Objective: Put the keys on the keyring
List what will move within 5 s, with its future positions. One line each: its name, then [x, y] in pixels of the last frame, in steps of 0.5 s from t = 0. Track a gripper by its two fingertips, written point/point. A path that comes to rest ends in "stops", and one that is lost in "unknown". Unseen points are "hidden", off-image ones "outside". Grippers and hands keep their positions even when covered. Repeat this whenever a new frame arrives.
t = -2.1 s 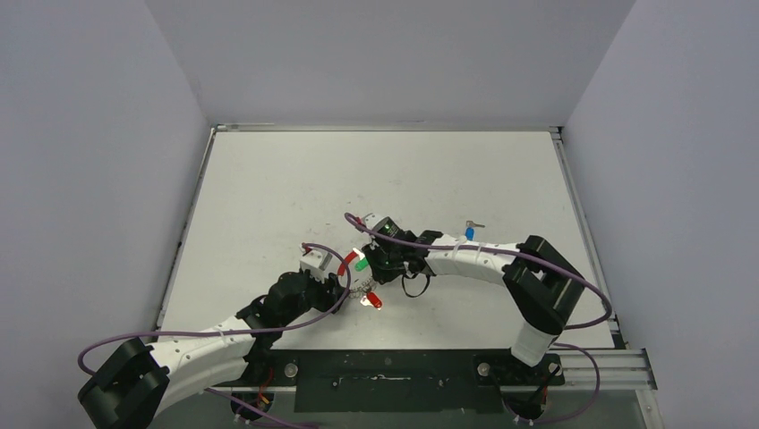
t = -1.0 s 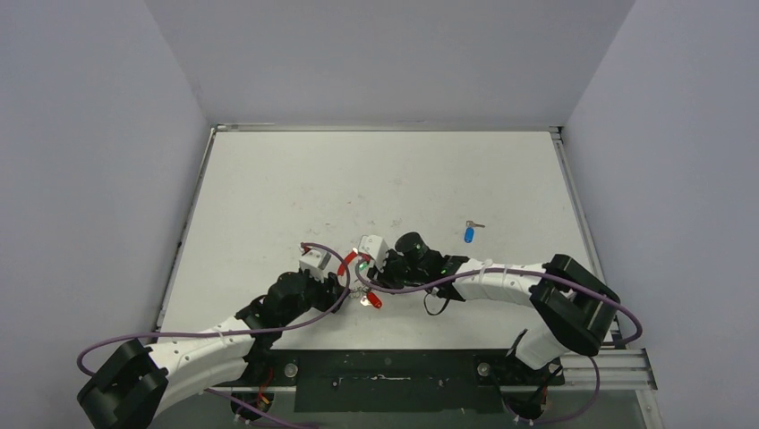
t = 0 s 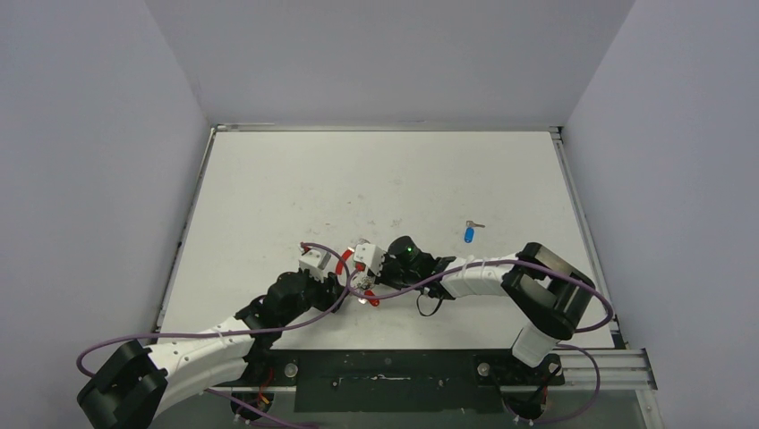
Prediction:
large metal keyring with red grip: [355, 269] [355, 269] [355, 269] [354, 269] [354, 269] [356, 268] [357, 266] [358, 264] [356, 270] [358, 281] [369, 293]
key with red tag: [369, 299] [369, 298] [369, 298] [369, 297] [369, 296] [369, 296] [369, 296] [369, 296] [370, 296] [376, 300] [381, 315]
key with green tag: [361, 267] [362, 267] [363, 268] [361, 266] [358, 262] [357, 260] [356, 258] [356, 257] [354, 257] [356, 268] [368, 283]
robot's left gripper: [333, 281]/[348, 288] [333, 280]/[348, 287] [333, 280]/[348, 287] [333, 280]/[347, 287] [333, 280]/[347, 287] [333, 281]/[347, 288] [338, 275]/[352, 282] [348, 265]/[361, 272] [347, 260]/[360, 267] [351, 260]/[362, 269] [366, 268]/[372, 284]
robot's right gripper: [377, 274]/[378, 272] [374, 274]/[377, 264] [370, 272]/[373, 262] [368, 271]/[370, 264] [364, 264]/[372, 248] [369, 255]/[380, 243] [377, 264]/[386, 258] [374, 266]/[378, 265] [371, 265]/[372, 265] [378, 277]/[379, 276] [385, 291]/[385, 289]

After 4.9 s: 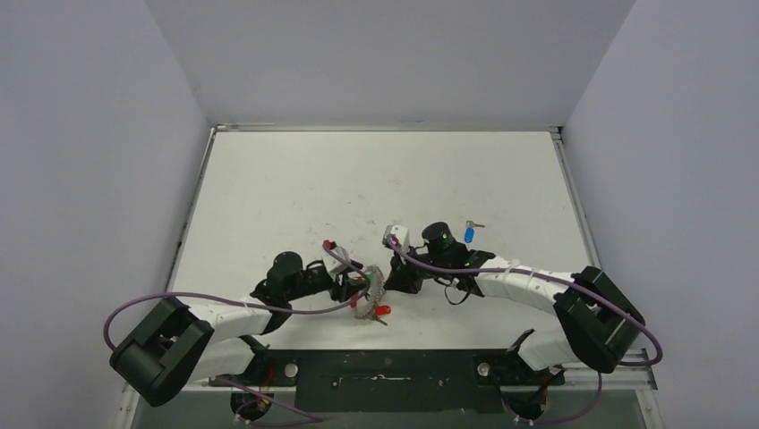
large metal keyring with red grip: [369, 292] [375, 302] [376, 305] [377, 304] [379, 304] [383, 293] [389, 267] [390, 256] [389, 262] stops
key with red tag: [381, 313] [385, 329] [385, 331] [386, 330] [387, 330] [388, 323] [388, 305] [388, 293] [389, 297] stops
key with green tag: [366, 282] [379, 288] [382, 288] [382, 288] [383, 289] [387, 280] [394, 256] [392, 246] [390, 250] stops
robot's left gripper: [363, 266]/[370, 281] [372, 282]/[375, 297] [374, 293]/[375, 304] [378, 297]/[379, 307] [386, 295]/[387, 304] [374, 278]/[379, 291] [347, 260]/[355, 263] [364, 257]/[369, 256] [379, 260]/[385, 257] stops
robot's right gripper: [384, 287]/[385, 285] [387, 298]/[387, 296] [388, 298]/[388, 295] [388, 299]/[388, 297] [390, 302]/[390, 300] [390, 290]/[390, 288] [396, 267]/[396, 265] [398, 256]/[399, 254] [396, 261]/[397, 259] stops

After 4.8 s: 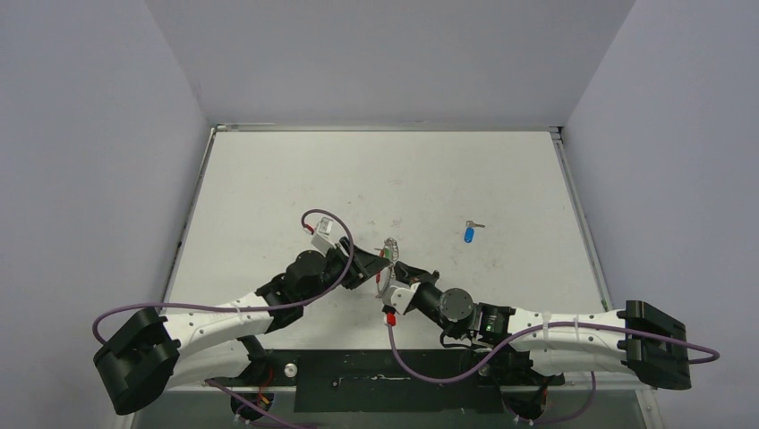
robot's left gripper: [382, 265]/[388, 260] [386, 262]/[389, 259] [387, 259]/[388, 258] [383, 258]/[388, 254] [377, 260]/[382, 257] [377, 283]/[381, 279] [377, 277]/[382, 273] [378, 276]/[383, 273] [379, 275]/[384, 272] [384, 266]/[388, 263] [378, 262]/[383, 259]

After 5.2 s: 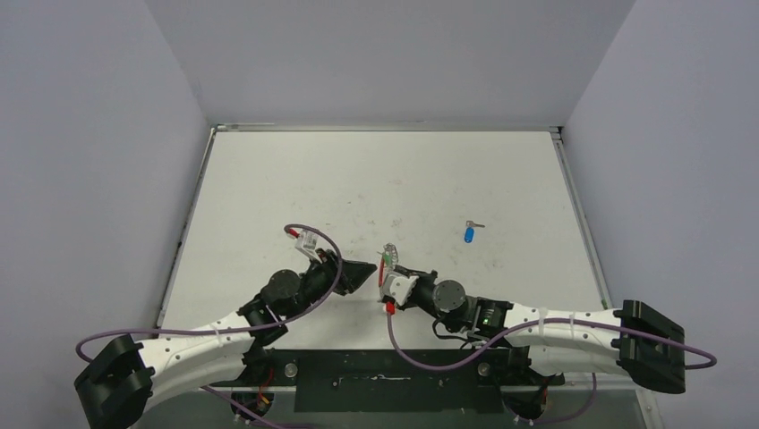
large metal keyring with red grip: [388, 270] [387, 275] [388, 278] [388, 281] [389, 281] [391, 281] [371, 287] [359, 293] [366, 301] [366, 315] [365, 308]
key with red tag: [388, 307] [385, 309] [388, 312] [387, 313] [386, 313] [385, 313] [379, 315] [369, 319] [353, 326] [350, 333] [355, 322]
key with green tag: [387, 257] [387, 261] [388, 264] [389, 270] [391, 273] [392, 276] [370, 279] [354, 288] [355, 303] hidden hidden
robot's left gripper: [369, 263]/[375, 264] [376, 283]/[380, 295] [384, 278]/[387, 286] [389, 273]/[392, 280] [392, 275]/[394, 280] [393, 277]/[394, 280] [380, 276]/[380, 279] [358, 294]/[357, 297] [364, 303]/[363, 305] [369, 307]/[368, 309] [370, 301]/[368, 305]
robot's right gripper: [394, 268]/[395, 266] [393, 273]/[394, 270] [394, 276]/[395, 273] [394, 277]/[395, 275] [394, 278]/[395, 276] [395, 280]/[396, 277] [395, 292]/[406, 257] [382, 298]/[376, 268] [388, 311]/[378, 281] [377, 318]/[370, 300] [373, 299]/[372, 289]

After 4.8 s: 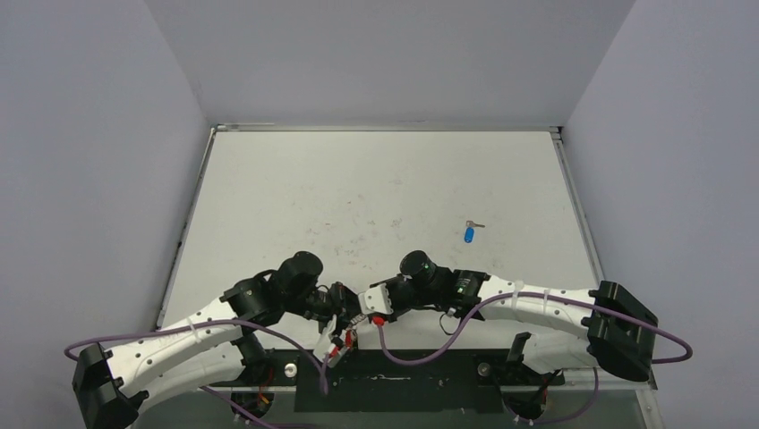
large metal keyring with red grip: [362, 318] [369, 296] [381, 273] [387, 268] [392, 266] stops
key with red tag: [350, 338] [360, 304] [368, 279] [378, 275] [384, 273] [390, 271] [392, 270] stops
robot's left gripper: [369, 306]/[368, 307] [371, 287]/[365, 305] [368, 261]/[376, 280] [373, 257]/[383, 264] [376, 255]/[382, 256] stops
robot's right gripper: [371, 305]/[368, 296] [380, 290]/[381, 281] [389, 273]/[392, 264] [389, 268]/[394, 260] stops

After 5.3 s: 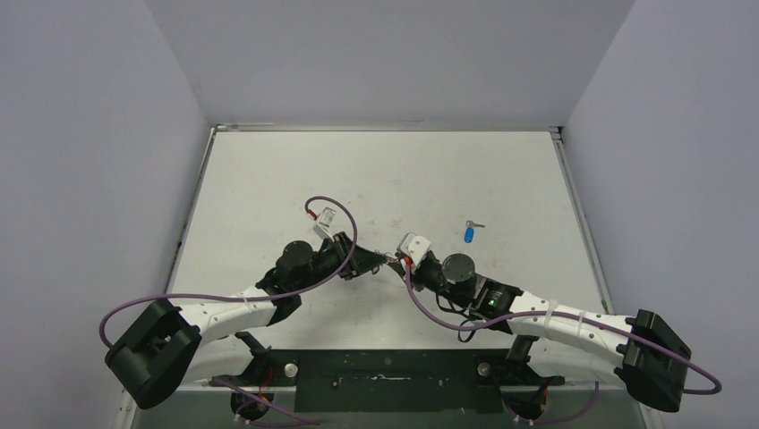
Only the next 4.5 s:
large metal keyring with red grip: [395, 261] [396, 259] [396, 257] [395, 261] [389, 270] [388, 277] stops
key with red tag: [398, 268] [399, 267] [400, 267] [399, 268] [396, 277] [394, 285] stops
robot's left gripper: [382, 258]/[385, 257] [383, 256]/[385, 255] [384, 255]/[386, 255] [386, 253]/[389, 254] [378, 255]/[383, 257] [382, 265]/[389, 271] [378, 271]/[386, 276] [377, 271]/[384, 276] [363, 269]/[370, 273] [367, 272]/[375, 275]
robot's right gripper: [389, 262]/[394, 255] [389, 262]/[394, 254] [389, 261]/[394, 254] [388, 262]/[393, 255] [385, 269]/[389, 261] [384, 278]/[387, 270] stops

